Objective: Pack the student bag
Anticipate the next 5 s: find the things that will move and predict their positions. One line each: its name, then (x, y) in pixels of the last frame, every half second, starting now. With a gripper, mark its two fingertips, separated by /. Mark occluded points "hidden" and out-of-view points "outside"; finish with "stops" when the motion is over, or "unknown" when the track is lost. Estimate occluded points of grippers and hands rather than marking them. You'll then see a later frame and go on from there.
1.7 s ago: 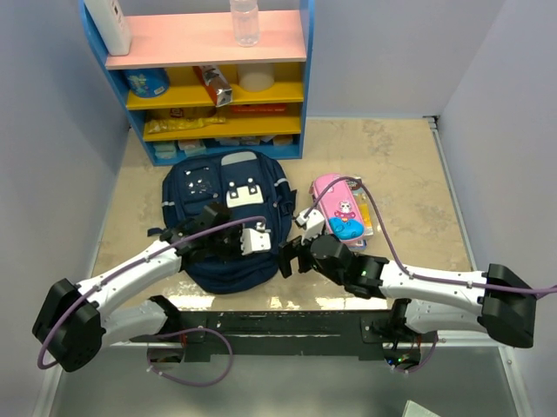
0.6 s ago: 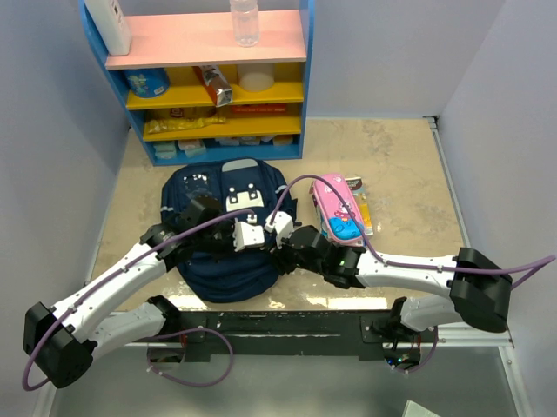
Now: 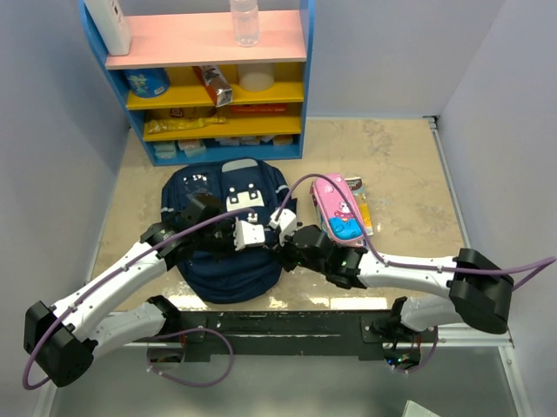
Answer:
navy blue backpack: (228, 229) (227, 229) (224, 237) (222, 247) (225, 247) (225, 245) (225, 243) (225, 241) (226, 242) stops
robot's left gripper: (244, 247)/(244, 247) (246, 245)/(246, 245) (242, 254)/(242, 254) (228, 274)/(228, 274) (231, 273)/(231, 273) (234, 271)/(234, 271) (235, 267)/(235, 267) (236, 266)/(236, 266) (235, 267)/(235, 267) (234, 270)/(234, 270) (227, 273)/(227, 273)
robot's right gripper: (271, 251)/(271, 251) (282, 240)/(282, 240) (276, 233)/(276, 233) (269, 212)/(293, 201) (273, 236)/(289, 234) (265, 236)/(278, 239) (265, 228)/(276, 230) (266, 218)/(282, 223) (269, 210)/(284, 214) (275, 214)/(294, 209) (279, 235)/(288, 214)

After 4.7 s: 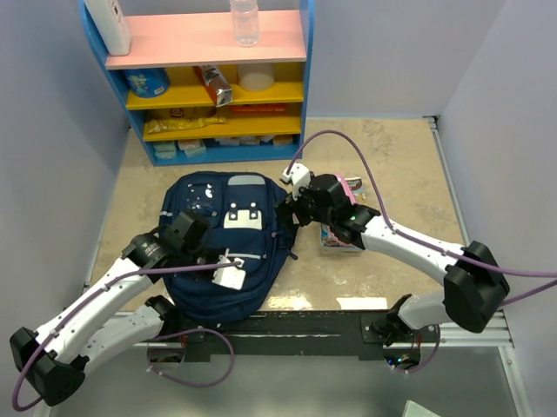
robot's left gripper: (229, 271)/(229, 271) (227, 273)/(227, 273) (227, 273)/(227, 273) (228, 272)/(228, 272) (240, 265)/(240, 265) (242, 262)/(242, 262) (235, 264)/(235, 264) (233, 263)/(233, 263) (233, 263)/(233, 263) (233, 262)/(233, 262) (238, 259)/(238, 259)
robot's right gripper: (277, 218)/(297, 199) (279, 242)/(286, 223) (280, 243)/(283, 234) (279, 239)/(280, 237) (283, 233)/(283, 233) (283, 240)/(298, 218) (278, 226)/(295, 204) (282, 235)/(289, 223) (281, 229)/(283, 226) (283, 228)/(283, 228) (281, 236)/(293, 222)

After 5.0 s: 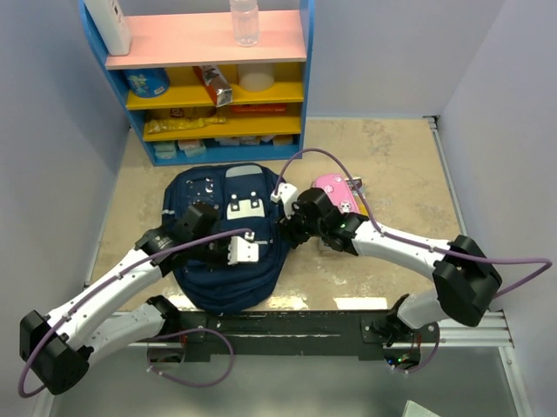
navy blue backpack: (227, 236) (223, 240) (221, 242) (221, 242) (229, 240) (230, 236) (239, 228) (247, 228) (250, 226) (249, 223) (243, 222)
robot's left gripper: (238, 258)/(238, 258) (226, 263)/(226, 263) (226, 265)/(226, 265) (224, 266)/(224, 266) (228, 264)/(228, 264) (228, 253)/(228, 253) (239, 246)/(239, 246) (254, 242)/(254, 242) (256, 238)/(256, 238) (260, 235)/(260, 235) (255, 237)/(255, 237)
robot's right gripper: (282, 236)/(292, 223) (277, 234)/(285, 219) (274, 239)/(279, 228) (273, 233)/(273, 233) (279, 233)/(279, 233) (274, 257)/(274, 257) (269, 270)/(269, 269) (268, 277)/(268, 277) (260, 272)/(260, 272) (235, 272)/(235, 272) (211, 273)/(211, 273)

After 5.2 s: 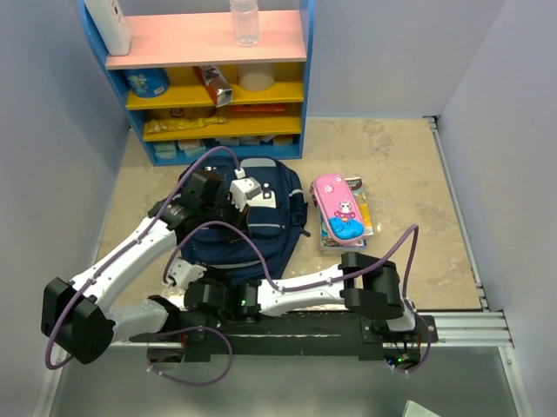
pink cartoon pencil case: (339, 208) (339, 208) (339, 208) (339, 208) (339, 208) (340, 208) (346, 207) (352, 206) stops
robot's left gripper: (252, 234)/(252, 234) (250, 212)/(250, 212) (248, 217)/(248, 217) stops
robot's right gripper: (204, 274)/(207, 269) (225, 243)/(249, 224) (321, 215)/(352, 220) (326, 205)/(359, 206) (323, 206)/(353, 202) (323, 205)/(353, 200) (329, 203)/(359, 200) (341, 199)/(371, 198) (351, 192)/(379, 198) (349, 197)/(374, 205) (358, 194)/(363, 196)

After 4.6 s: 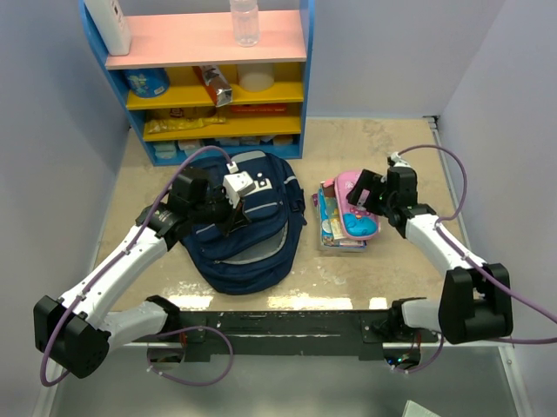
navy blue backpack: (244, 222) (244, 222) (244, 222) (244, 220) (244, 219) (240, 222) (236, 224) (237, 229) (234, 231) stops
pink cartoon pencil case: (357, 205) (354, 202) (348, 202) (328, 221) (297, 259) (273, 245) (248, 230) (246, 233) (243, 235) (241, 236) hidden
robot's left gripper: (250, 220)/(250, 220) (250, 220)/(250, 220) (250, 220)/(250, 220) (249, 215)/(249, 215) (252, 208)/(252, 208) (252, 220)/(252, 220) (250, 222)/(250, 222) (249, 222)/(249, 222) (250, 227)/(250, 227) stops
robot's right gripper: (348, 197)/(373, 205) (360, 193)/(362, 194) (360, 196)/(364, 197) (344, 198)/(346, 199) (302, 248)/(305, 249) (266, 228)/(269, 230) (250, 214)/(256, 217) (254, 209)/(274, 217) (272, 237)/(272, 237) (263, 257)/(263, 257) (249, 256)/(249, 256)

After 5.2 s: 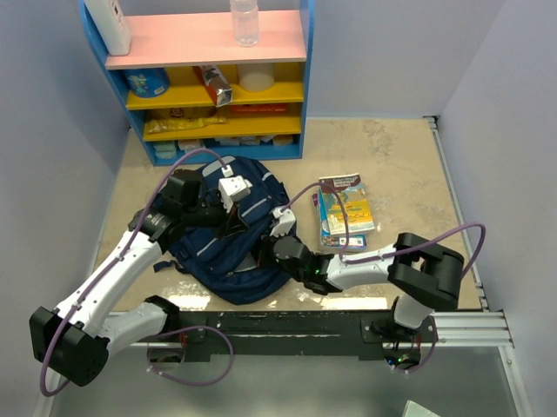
navy blue backpack: (230, 229) (228, 225) (230, 215) (231, 211) (231, 210) (230, 210) (230, 212) (232, 210) (232, 209) (234, 208) (237, 206)
robot's left gripper: (249, 226)/(249, 226) (253, 225)/(253, 225) (260, 211)/(260, 211) (260, 206)/(260, 206) (259, 204)/(259, 204) (258, 205)/(258, 205) (256, 206)/(256, 206) (257, 202)/(257, 202) (260, 203)/(260, 203) stops
robot's right gripper: (247, 245)/(247, 245) (253, 267)/(263, 261) (224, 283)/(250, 270) (224, 265)/(250, 259) (226, 263)/(244, 259) (238, 260)/(239, 260) (249, 256)/(250, 256) (229, 261)/(245, 258) (226, 261)/(241, 259) (225, 259)/(239, 259) (236, 258)/(250, 259)

